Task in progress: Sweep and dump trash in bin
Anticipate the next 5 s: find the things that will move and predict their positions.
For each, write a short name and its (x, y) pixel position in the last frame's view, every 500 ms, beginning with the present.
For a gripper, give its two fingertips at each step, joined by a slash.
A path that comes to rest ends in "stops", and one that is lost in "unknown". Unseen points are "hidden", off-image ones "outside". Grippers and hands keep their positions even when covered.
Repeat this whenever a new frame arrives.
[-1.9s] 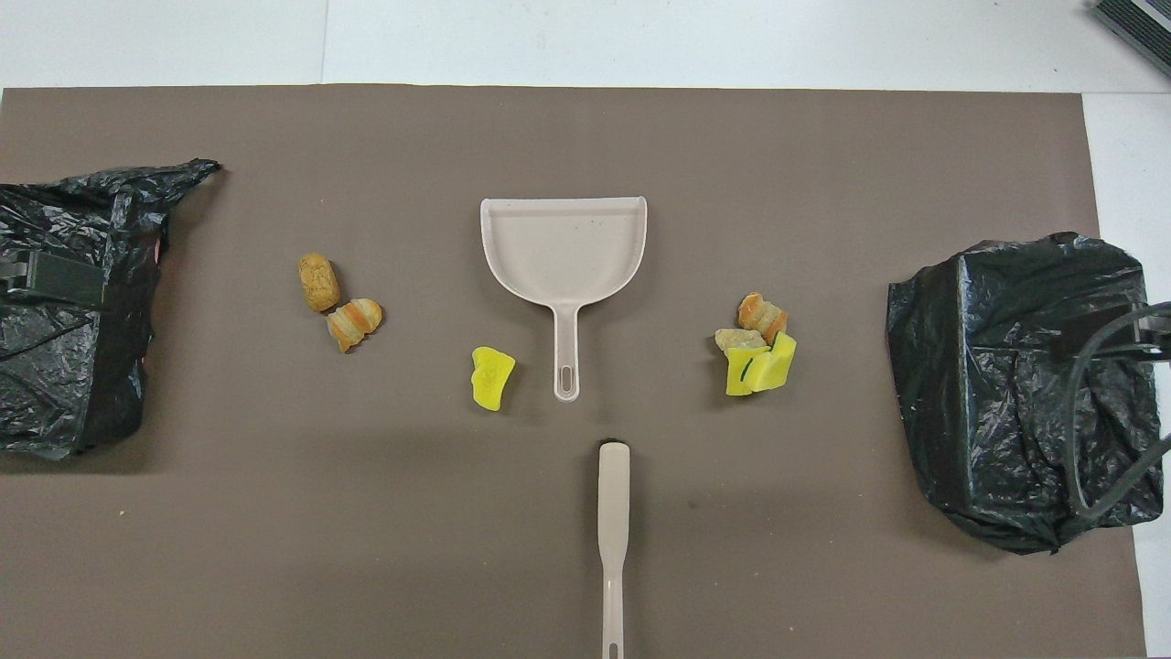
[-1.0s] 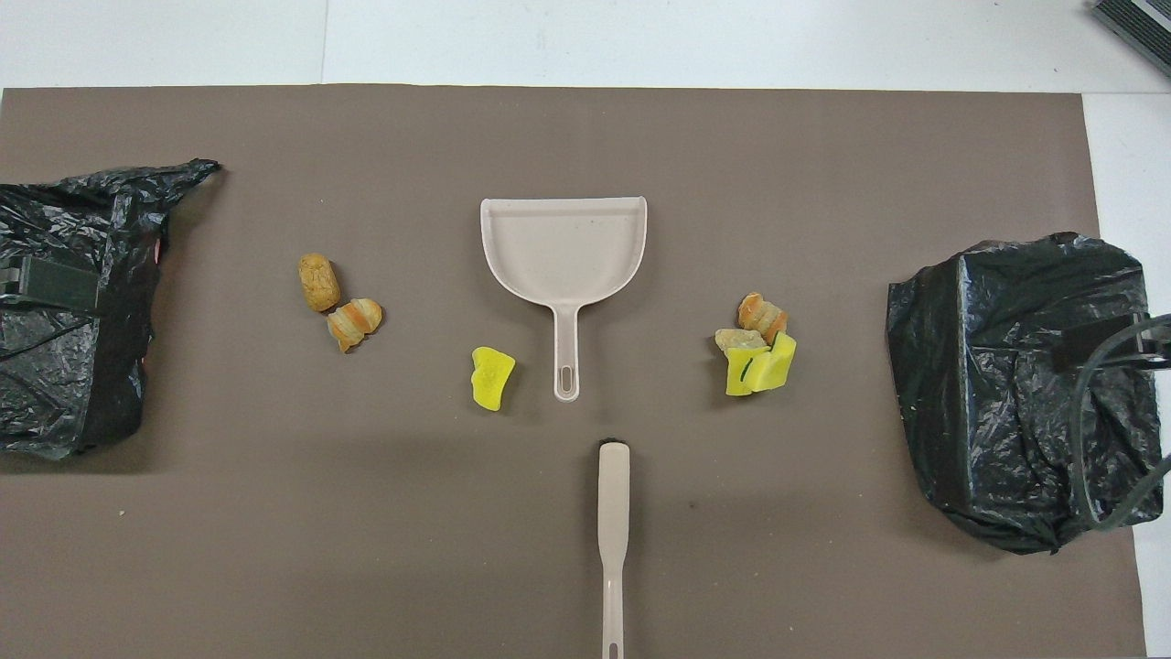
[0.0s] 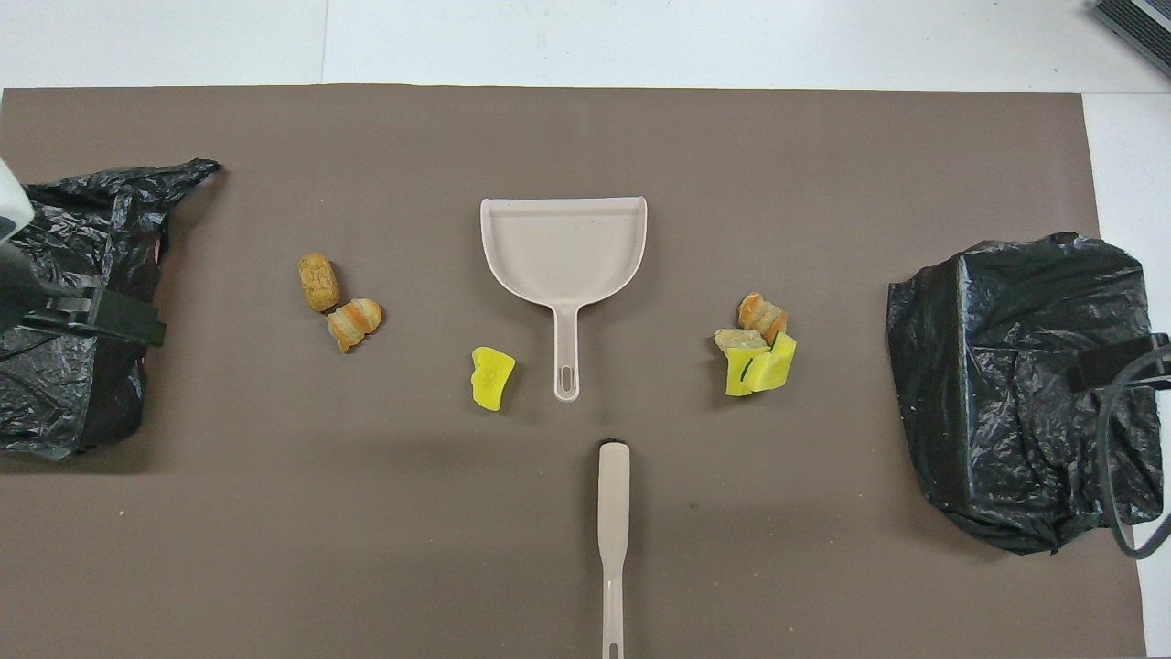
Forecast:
beige hand brush: (613, 546) (613, 546) (613, 546) (613, 546) (613, 546) (613, 546) (613, 546) (611, 546) (589, 547) (507, 526) (413, 445)
robot's left gripper: (156, 333)/(59, 325) (270, 347)/(180, 335) (406, 376)/(320, 368) (539, 456)/(461, 446) (615, 552)/(541, 540) (654, 609)/(582, 590) (650, 620)/(584, 601) (628, 605)/(606, 600) (589, 606)/(569, 603) (513, 594)/(490, 591) (423, 494)/(400, 493)

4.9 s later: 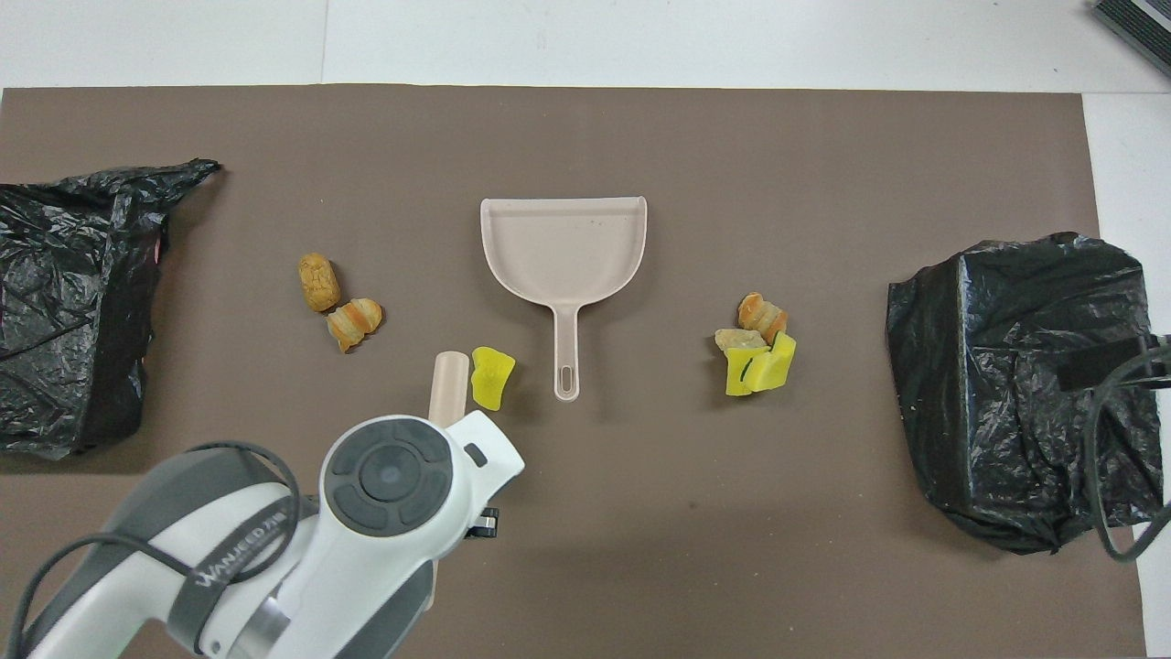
beige dustpan: (564, 264) (564, 264) (564, 264) (564, 264) (564, 264) (564, 264) (564, 264) (561, 261) (572, 254) (603, 292) (601, 361)
beige hand brush: (439, 474) (349, 372) (284, 343) (241, 321) (323, 348) (372, 385) (352, 374) (316, 365) (315, 381) (365, 400) (381, 404)
oval brown bread roll: (318, 282) (318, 282) (318, 282) (325, 283) (382, 306) (441, 344) stops
striped croissant piece: (353, 324) hidden hidden (356, 326) (388, 353) (430, 392) stops
robot's left gripper: (446, 526)/(423, 524) (362, 421)/(340, 422) (257, 373)/(236, 371) (235, 368)/(216, 365) (318, 394)/(301, 387) (368, 442)/(351, 433) (341, 418)/(322, 412) (316, 412)/(296, 410) (321, 431)/(300, 433) (381, 446)/(360, 448) (396, 449)/(376, 451)
robot's right gripper: outside/(1068, 376) (1158, 369)/(1050, 377) (942, 312)/(853, 332) (712, 319)/(637, 328) (604, 361)/(534, 369) (604, 360)/(536, 365) (596, 361)/(543, 365) (579, 360)/(556, 362) (610, 340)/(587, 348) (721, 344)/(707, 366) (730, 369)/(728, 394)

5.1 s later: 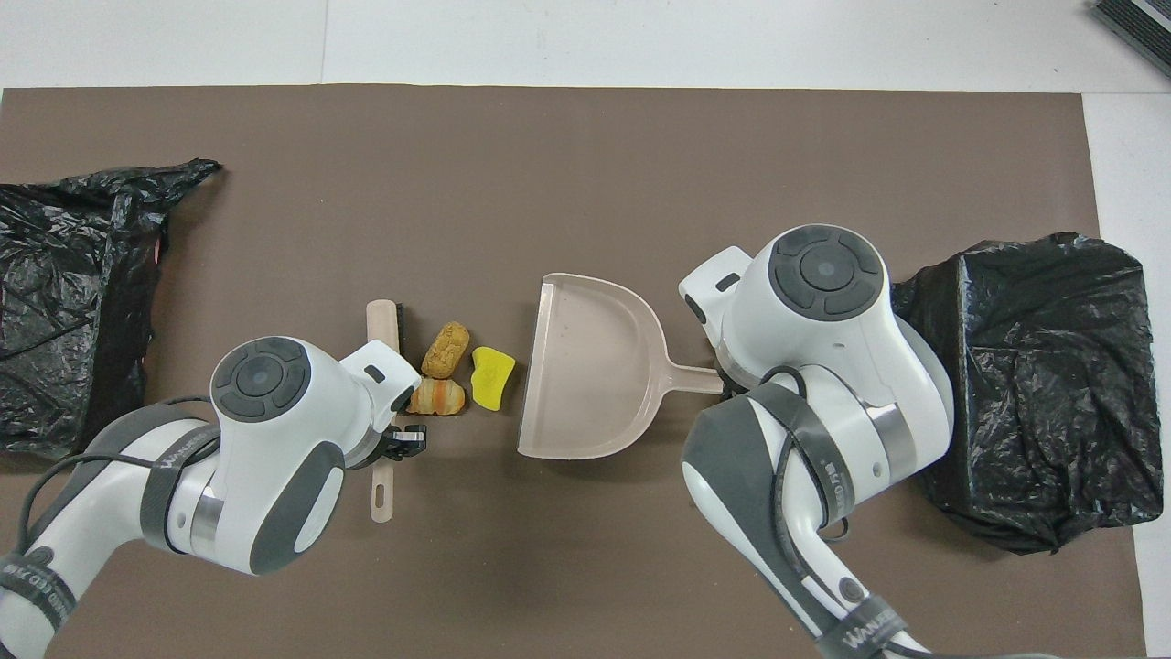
beige dustpan: (602, 370) (591, 392) (585, 400) (582, 405) (585, 395) (589, 384) (689, 336) (899, 345) (1085, 376) (1136, 407) (1154, 418)
beige hand brush: (382, 405) (386, 405) (420, 417) (486, 445) (468, 431) (430, 406) (435, 414) (512, 495) (528, 523) stops
oval brown bread roll: (445, 350) (445, 350) (461, 351) (525, 361) (557, 356) (572, 347) (672, 296) (870, 303) (1049, 339) (1096, 371) (1114, 383)
striped croissant piece: (435, 397) (435, 397) (462, 402) (534, 416) (563, 410) (575, 399) (672, 353) (871, 370) (1059, 402) (1116, 431) (1137, 442)
yellow sponge piece: (490, 377) (490, 377) (502, 374) (580, 400) (603, 415) (602, 420) (701, 379) (910, 395) (1105, 424) (1159, 457) (1168, 469)
robot's left gripper: (397, 449)/(377, 451) (400, 449)/(381, 450) (417, 455)/(398, 456) (493, 487)/(474, 486) (527, 508)/(508, 508) (444, 449)/(425, 451) (446, 456)/(427, 458) (536, 544)/(516, 547) (548, 563)/(509, 569) (475, 448)/(406, 464) (347, 360)/(274, 370)
robot's right gripper: (727, 371)/(725, 395) (711, 388)/(710, 412) (699, 407)/(697, 431) (699, 408)/(696, 432) (699, 408)/(696, 432) (704, 397)/(700, 420) (823, 345)/(819, 370) (1062, 349)/(1062, 376) outside outside outside

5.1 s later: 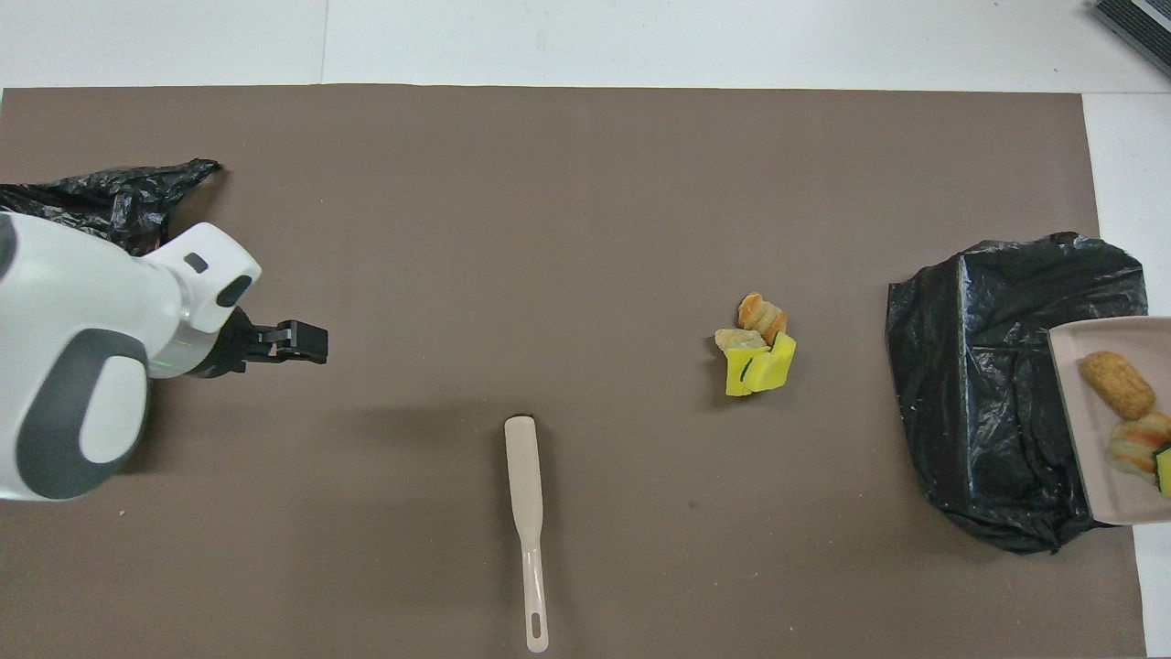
beige dustpan: (1156, 419) (1142, 425) (1156, 426) (1169, 423) (1074, 379) (927, 327) (741, 268) (616, 222) (550, 208) stops
oval brown bread roll: (1116, 384) (1080, 390) (1027, 388) (997, 386) hidden hidden hidden hidden (997, 386) stops
striped croissant piece: (1140, 443) (1105, 449) (1041, 453) (1004, 456) (1004, 456) (1004, 456) hidden (1004, 456) stops
yellow sponge piece: (1169, 470) (1149, 465) (1066, 449) (1019, 439) hidden hidden (1019, 439) stops
robot's left gripper: (322, 353)/(248, 362) (194, 327)/(108, 332) (149, 322)/(53, 323) (145, 331)/(48, 329) stops
robot's right gripper: outside outside outside outside outside (1103, 361)/(1092, 391) (845, 367)/(822, 386) (660, 315)/(636, 324) (587, 311)/(564, 315) (564, 310)/(542, 313) (568, 311)/(546, 313)

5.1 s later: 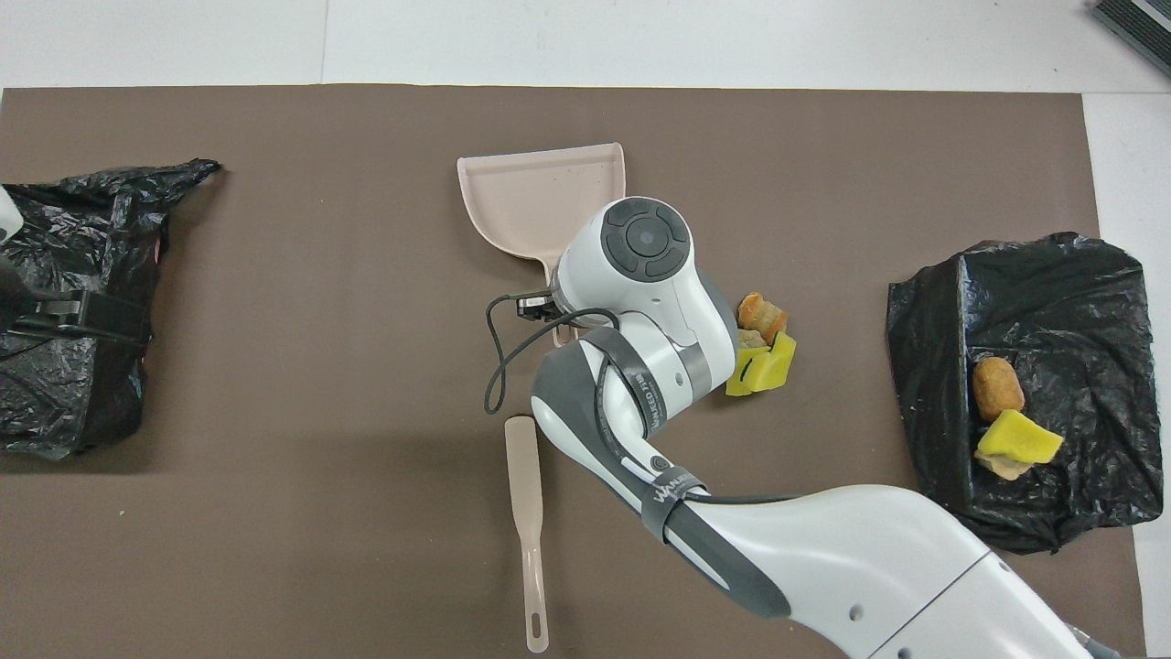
beige hand brush: (529, 525) (529, 525) (529, 525) (529, 525) (529, 525) (529, 525) (529, 525) (516, 530) (549, 528) (665, 489) (832, 417)
robot's left gripper: (138, 331)/(40, 329) (138, 331)/(40, 329) (138, 331)/(40, 329) (138, 331)/(40, 329) (138, 331)/(40, 329) (155, 326)/(57, 320) (224, 310)/(132, 297) (304, 288)/(220, 272) (394, 284)/(316, 269) (519, 313)/(449, 301) (582, 295)/(514, 291)
robot's right gripper: (568, 311)/(545, 313) (598, 308)/(528, 315) (621, 404)/(541, 420) (598, 518)/(524, 545) (576, 553)/(506, 577) (571, 570)/(504, 594) (553, 579)/(507, 596) (541, 585)/(517, 594) (557, 591)/(537, 598) (697, 568)/(673, 575) (875, 483)/(852, 490)

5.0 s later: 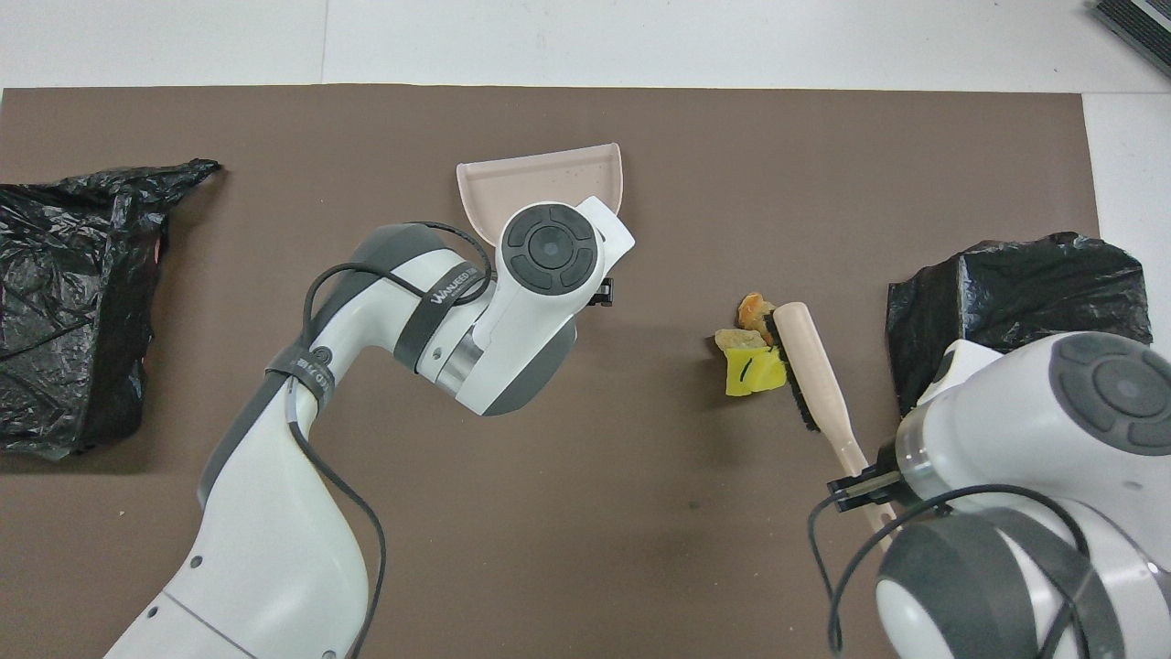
beige dustpan: (543, 212) (543, 212) (538, 223) (517, 247) (527, 297) (558, 341) (581, 372) (585, 383) (591, 377) (579, 380) (576, 384)
beige hand brush: (832, 417) (875, 359) (841, 372) (802, 389) (843, 399) (825, 424) (764, 435) (684, 442) (667, 426) (764, 372) (772, 353)
striped croissant piece: (763, 317) (763, 317) (760, 317) (744, 321) (741, 322) (741, 322) (736, 322) (704, 322) stops
pale bread chunk: (739, 342) (739, 342) (737, 344) (726, 352) (725, 353) (724, 353) (711, 355) (633, 366) (584, 357) (564, 358) (558, 364)
yellow-green sponge piece: (741, 372) (741, 372) (739, 373) (728, 385) (726, 386) (722, 386) (704, 389) (627, 405) (574, 395) (559, 397) (556, 405)
yellow-green sponge piece: (772, 364) (772, 364) (769, 368) (752, 394) (750, 394) (747, 394) (726, 400) (628, 428) (593, 423) (580, 424) (578, 428)
robot's left gripper: (582, 295)/(514, 291) (585, 291)/(533, 292) (543, 288)/(519, 288) (470, 307)/(448, 294) (442, 342)/(430, 320) (474, 392)/(466, 369) (489, 407)/(484, 383) (492, 417)/(488, 394) (499, 407)/(495, 384) (478, 412)/(473, 389) (483, 430)/(476, 407)
robot's right gripper: (875, 483)/(852, 490) (910, 410)/(889, 417) (868, 421)/(847, 426) (811, 442)/(790, 444) (867, 463)/(844, 462) (858, 485)/(836, 483) (773, 492)/(752, 491) (682, 504)/(661, 502) (673, 491)/(651, 488) (811, 418)/(791, 426) (798, 399)/(780, 408)

